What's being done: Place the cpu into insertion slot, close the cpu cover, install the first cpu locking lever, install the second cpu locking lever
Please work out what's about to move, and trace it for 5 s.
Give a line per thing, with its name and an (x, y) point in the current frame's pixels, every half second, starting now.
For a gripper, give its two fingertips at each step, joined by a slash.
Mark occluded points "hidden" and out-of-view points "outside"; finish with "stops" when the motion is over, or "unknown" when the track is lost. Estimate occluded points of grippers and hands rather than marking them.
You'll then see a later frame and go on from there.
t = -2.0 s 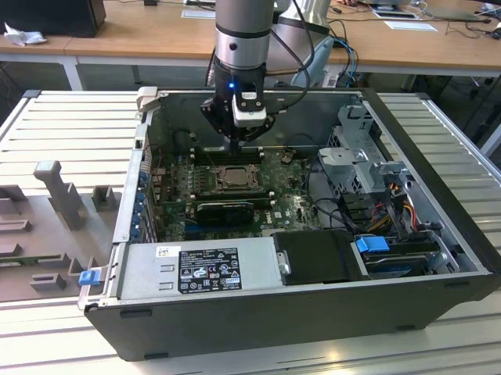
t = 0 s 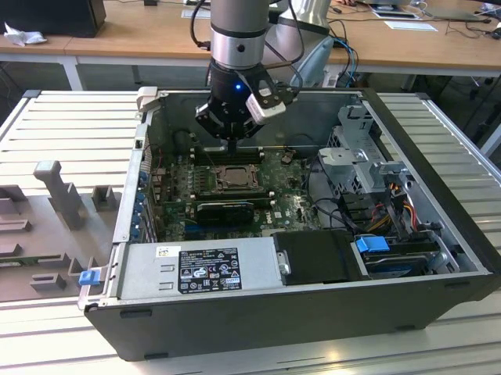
first metal CPU locking lever: (210, 158) (210, 158) (210, 158) (210, 158) (210, 158) (210, 158) (210, 158) (211, 158) (216, 158) (221, 158) (226, 158)
gripper: (231, 155)/(230, 155) (227, 153)/(227, 154) (223, 154)/(223, 154) (222, 154)/(221, 154) (216, 154)/(216, 154) (207, 155)/(207, 155) (199, 156)/(199, 156) (195, 156)/(195, 156) (194, 154)/(194, 154) (194, 150)/(194, 150) (197, 149)/(197, 149)

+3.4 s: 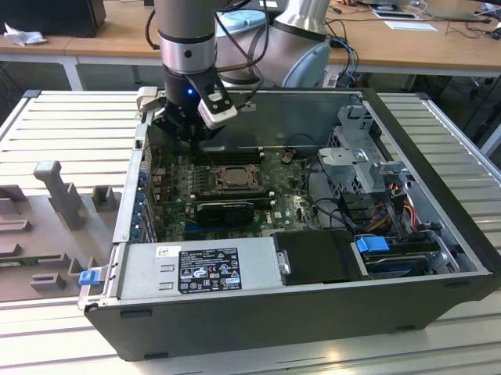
first metal CPU locking lever: (210, 158) (215, 158) (220, 158) (225, 158) (230, 159) stops
gripper: (196, 156)/(195, 156) (194, 154)/(194, 154) (194, 151)/(194, 151) (195, 149)/(195, 149) (213, 148)/(213, 148) (230, 148)/(229, 148) (230, 149)/(230, 149) (230, 152)/(230, 152) (231, 154)/(230, 154) (232, 154)/(232, 154) (235, 154)/(234, 154)

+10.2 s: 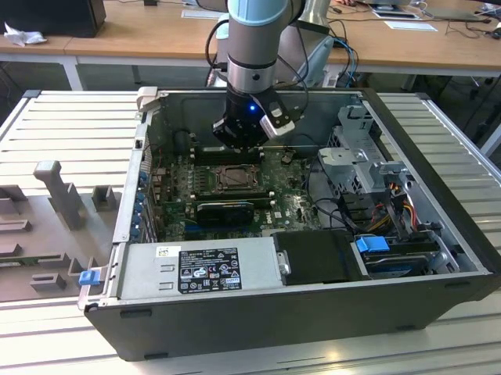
gripper: (243, 160)/(243, 160) (243, 161)/(243, 161) (244, 157)/(243, 157) (245, 156)/(244, 156) (245, 161)/(245, 161) (246, 163)/(245, 163) (246, 166)/(246, 166) (247, 168)/(246, 168) (247, 173)/(246, 173) (246, 180)/(245, 180) (235, 182)/(235, 182)

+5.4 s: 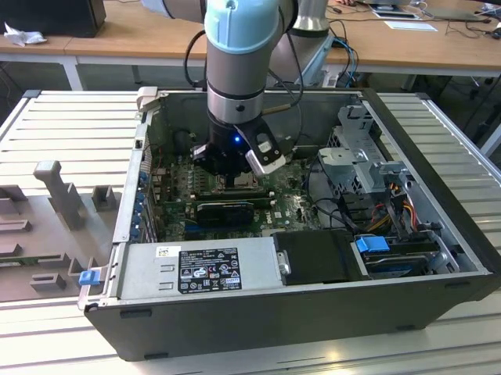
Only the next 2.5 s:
gripper: (230, 184)/(229, 184) (229, 187)/(228, 187) (225, 187)/(225, 187) (222, 190)/(222, 190) (218, 189)/(218, 189) (216, 190)/(216, 190)

